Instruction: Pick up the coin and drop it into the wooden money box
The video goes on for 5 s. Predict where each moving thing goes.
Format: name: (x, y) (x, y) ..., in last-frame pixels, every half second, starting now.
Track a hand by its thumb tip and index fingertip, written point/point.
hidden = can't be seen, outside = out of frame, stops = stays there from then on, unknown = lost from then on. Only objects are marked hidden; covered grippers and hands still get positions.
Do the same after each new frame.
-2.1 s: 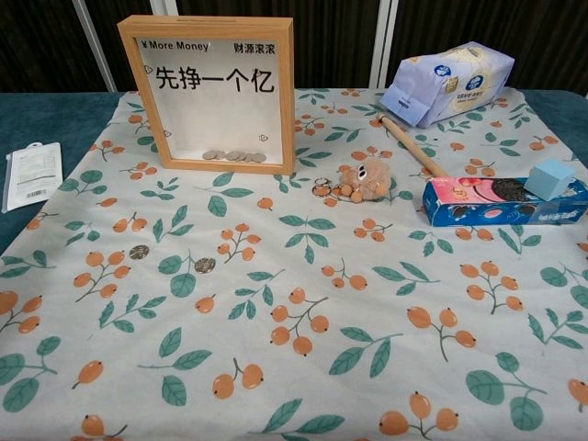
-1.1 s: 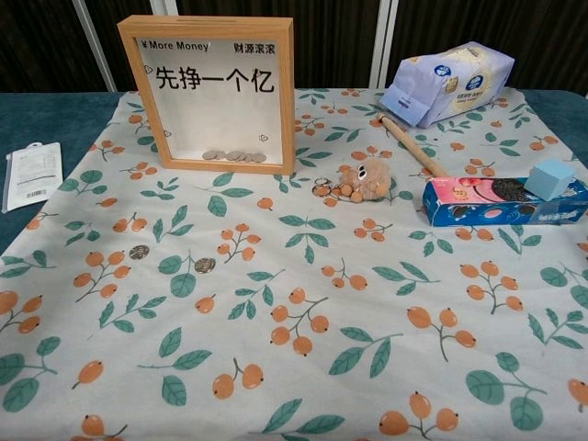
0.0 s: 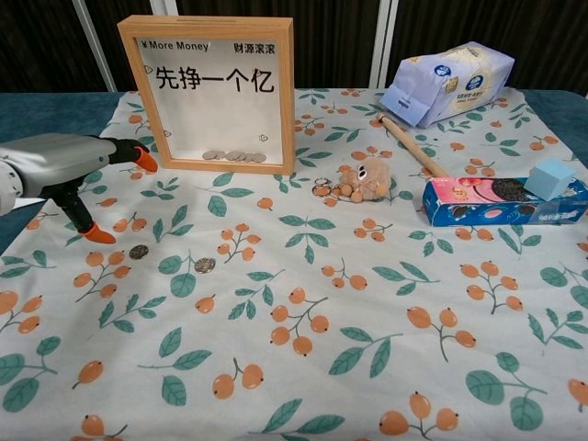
five-fingered robot hand: (115, 242)/(156, 170) (125, 250)/(168, 177) (129, 253)/(173, 181) (133, 256)/(178, 184) (138, 258)/(178, 195) (140, 259)/(168, 218) (141, 259)/(156, 234) (141, 258)/(152, 243) (141, 253)/(149, 244) (140, 245)/(146, 245) (139, 240)/(144, 244)

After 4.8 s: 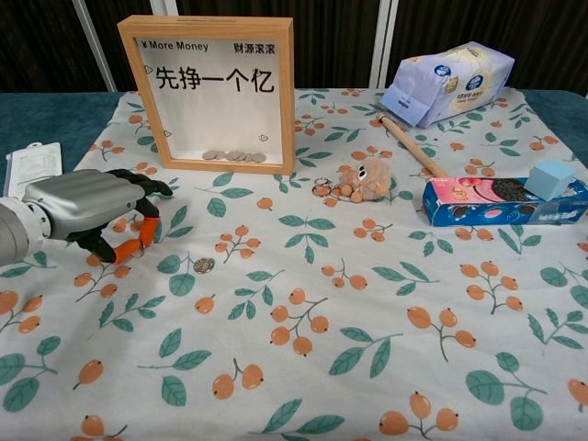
silver coin: (138, 249) (137, 243) (119, 155) (118, 0) hidden hidden (220, 8) (225, 13) (225, 11) (223, 14) (223, 17)
five-fingered robot hand: (140, 243)/(144, 246) (139, 236)/(143, 240) (118, 148)/(124, 152) (112, 0)/(121, 0) outside outside (219, 2)/(226, 3) (226, 4)/(232, 6) stops

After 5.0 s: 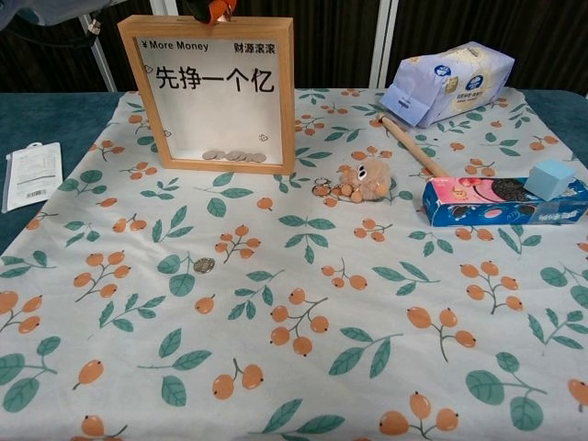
silver coin: (223, 17) (229, 17) (221, 155) (221, 155) (221, 155) (221, 155) hidden hidden (221, 155) stops
five-fingered robot hand: (225, 6)/(231, 10) (229, 7)/(235, 9) (223, 4)/(234, 0) outside (100, 103)/(123, 40) (172, 235)/(211, 178) (181, 253)/(221, 200) (188, 262)/(227, 210) (198, 269)/(236, 217) (206, 269)/(244, 218) (205, 272)/(242, 222)

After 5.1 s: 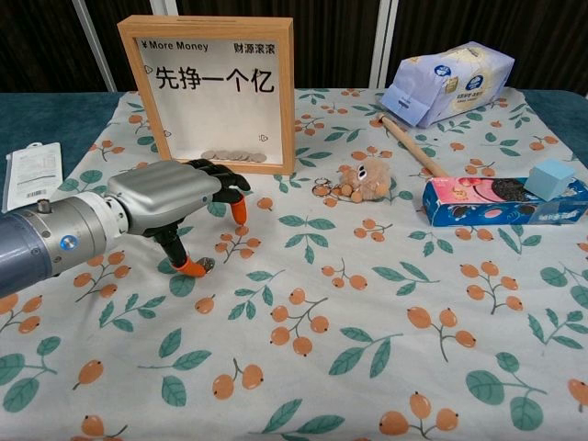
silver coin: (205, 265) (206, 261) (206, 257) (204, 254) (198, 253) (193, 257) (198, 233) (193, 124) hidden hidden hidden
five-fingered robot hand: (205, 273)/(241, 223) (206, 269)/(229, 238) (205, 264)/(225, 241) (203, 261)/(217, 248) (198, 261)/(201, 255) (196, 262)/(192, 256) (203, 238)/(199, 233) (200, 130)/(196, 124) outside outside outside

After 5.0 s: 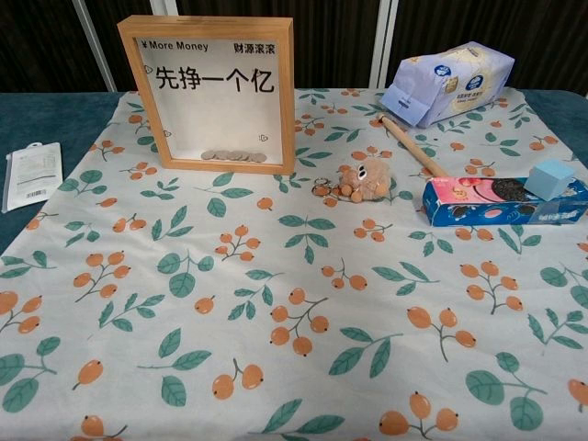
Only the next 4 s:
silver coin: hidden hidden (210, 3) (209, 7) (209, 11) (211, 13) (216, 45) (227, 124) (231, 155)
five-fingered robot hand: outside (208, 1)/(212, 0) (210, 8)/(215, 0) (208, 10)/(214, 3) (208, 15)/(215, 8) (209, 13)/(217, 10) (208, 5)/(217, 8) (205, 1)/(216, 10) outside

